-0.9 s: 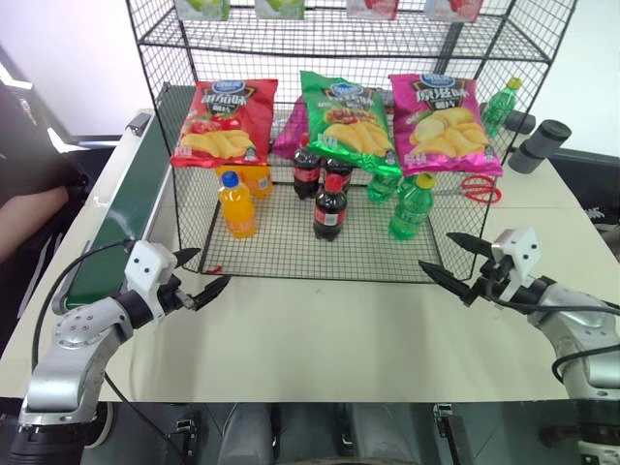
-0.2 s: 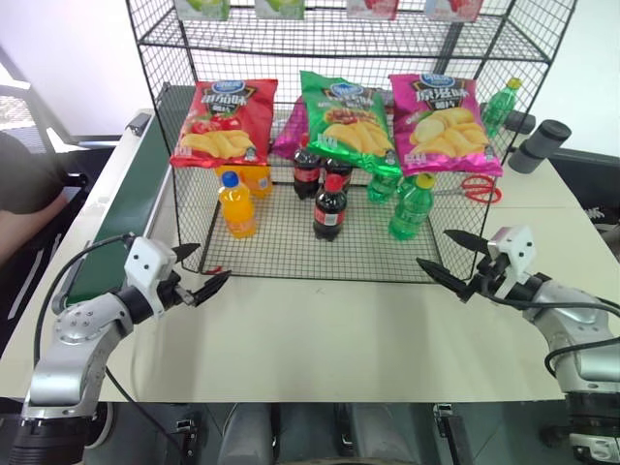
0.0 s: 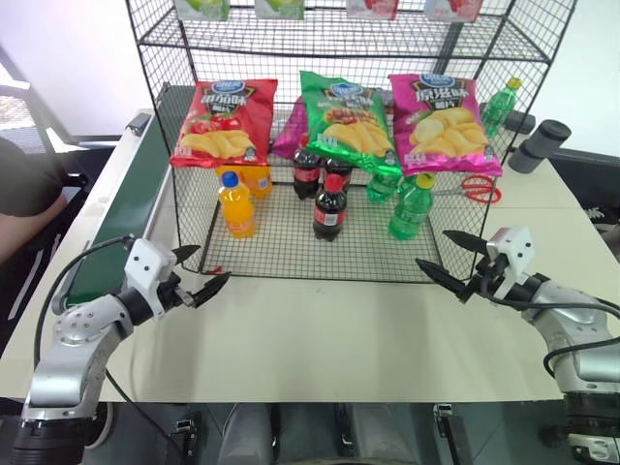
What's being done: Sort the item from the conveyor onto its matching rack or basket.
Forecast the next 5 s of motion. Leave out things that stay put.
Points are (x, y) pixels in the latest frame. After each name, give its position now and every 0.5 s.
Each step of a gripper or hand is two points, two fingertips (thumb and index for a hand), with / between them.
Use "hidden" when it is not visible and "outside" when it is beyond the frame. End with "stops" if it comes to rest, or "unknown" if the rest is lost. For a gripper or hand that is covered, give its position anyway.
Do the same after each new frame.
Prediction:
cola bottle with red cap: (330, 207) (330, 207) (330, 207) (330, 207) (195, 126) (60, 45) (138, 70) (159, 88) (151, 101) (138, 119) (127, 140)
left gripper: (201, 246)/(232, 271) (200, 250)/(231, 276) (197, 251)/(229, 276) (194, 245)/(227, 270) (186, 241)/(222, 264) (179, 236)/(217, 258) (153, 231)/(193, 246) (104, 226)/(152, 228) (78, 229)/(131, 224) stops
right gripper: (443, 231)/(415, 258) (441, 230)/(414, 258) (439, 228)/(411, 256) (435, 226)/(408, 254) (434, 221)/(407, 249) (434, 216)/(407, 245) (423, 217)/(397, 246) (388, 220)/(364, 252) (355, 224)/(332, 259) (347, 223)/(325, 258) (347, 222)/(324, 257)
human hand: outside outside (312, 197)/(325, 207) (326, 181)/(345, 178) (175, 96)/(196, 93) (23, 12)/(46, 8) (112, 30)/(131, 27) outside outside outside outside

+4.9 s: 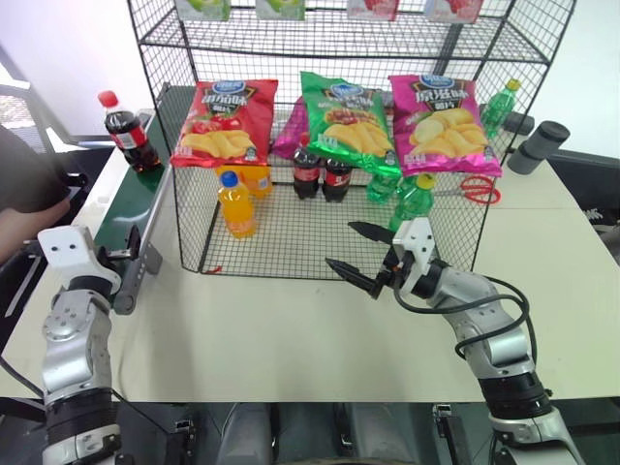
cola bottle with red cap: (130, 135) (117, 159) (103, 188) (88, 217) (107, 204) (194, 210) (302, 251) (316, 250) (328, 229) (324, 217) (321, 211)
left gripper: (82, 230)/(135, 224) (81, 229)/(133, 222) (80, 229)/(128, 224) (78, 230)/(124, 225) (104, 215)/(144, 216) (191, 221)/(226, 236) (297, 253)/(317, 286) (299, 251)/(318, 287) (252, 241)/(278, 271) (243, 239)/(273, 269) (248, 240)/(279, 270)
right gripper: (348, 223)/(325, 258) (346, 220)/(324, 255) (345, 220)/(323, 255) (344, 221)/(322, 256) (335, 230)/(317, 269) (321, 236)/(304, 279) (314, 232)/(294, 272) (320, 232)/(298, 263) (333, 214)/(310, 237) (331, 208)/(308, 223) (330, 204)/(304, 215)

